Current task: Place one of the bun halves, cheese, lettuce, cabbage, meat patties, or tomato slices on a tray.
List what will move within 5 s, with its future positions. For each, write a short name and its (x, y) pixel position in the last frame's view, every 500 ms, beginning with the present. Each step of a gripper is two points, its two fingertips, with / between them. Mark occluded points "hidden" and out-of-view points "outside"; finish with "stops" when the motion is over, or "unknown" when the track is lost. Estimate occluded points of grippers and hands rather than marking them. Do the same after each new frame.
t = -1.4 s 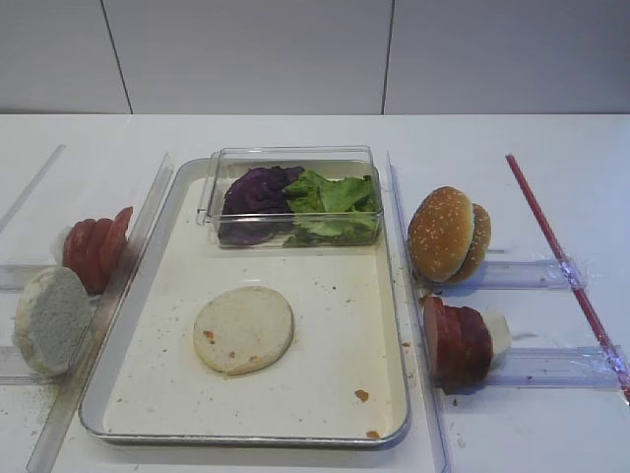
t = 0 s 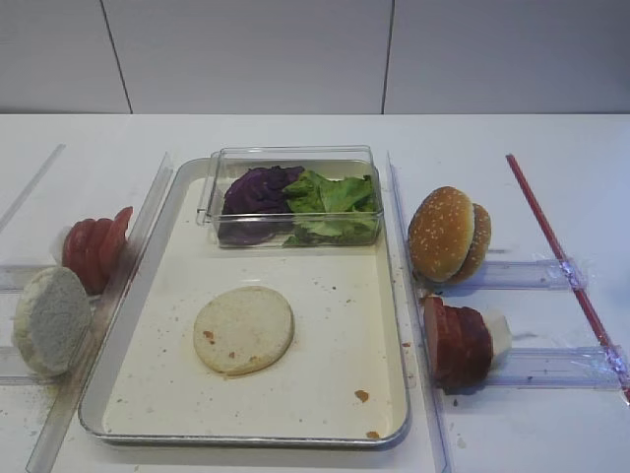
robot's right gripper: outside outside (451, 82)/(514, 85) (310, 130)/(363, 129) (292, 164)/(340, 163) (299, 190)/(344, 186) (303, 204)/(347, 200) (310, 200)/(354, 197) (309, 214)/(353, 210) (321, 214)/(340, 212) (327, 210)/(332, 210)

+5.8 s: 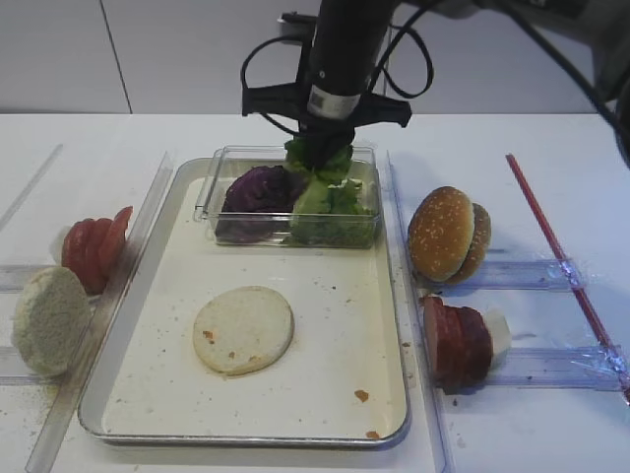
green lettuce leaf: (318, 174) (314, 127) (288, 147) (253, 188) (241, 234) (234, 279) (230, 309) (231, 316) stops
robot's right gripper: (308, 168)/(313, 168) (303, 119)/(309, 119) (268, 123)/(274, 124) (233, 188)/(240, 188) (204, 256)/(211, 255) (210, 283)/(217, 282) (219, 310)/(226, 308) (210, 313)/(235, 306) (182, 292)/(249, 278) (188, 257)/(257, 243) (260, 189)/(324, 182)

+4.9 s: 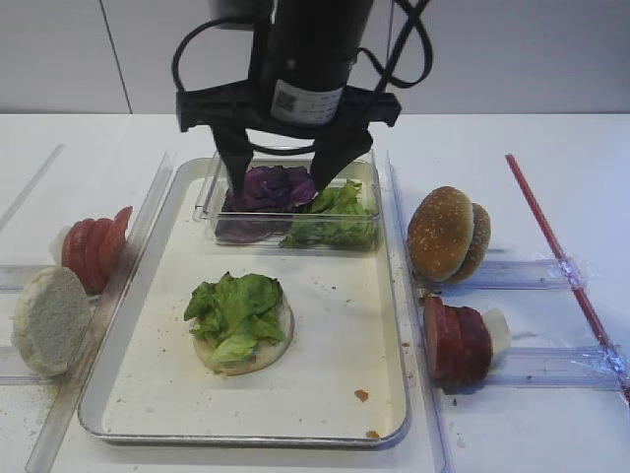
robot's right gripper: (241, 194)/(306, 187) (391, 172)/(453, 168) (531, 144)/(600, 143) (575, 130)/outside outside outside outside stops

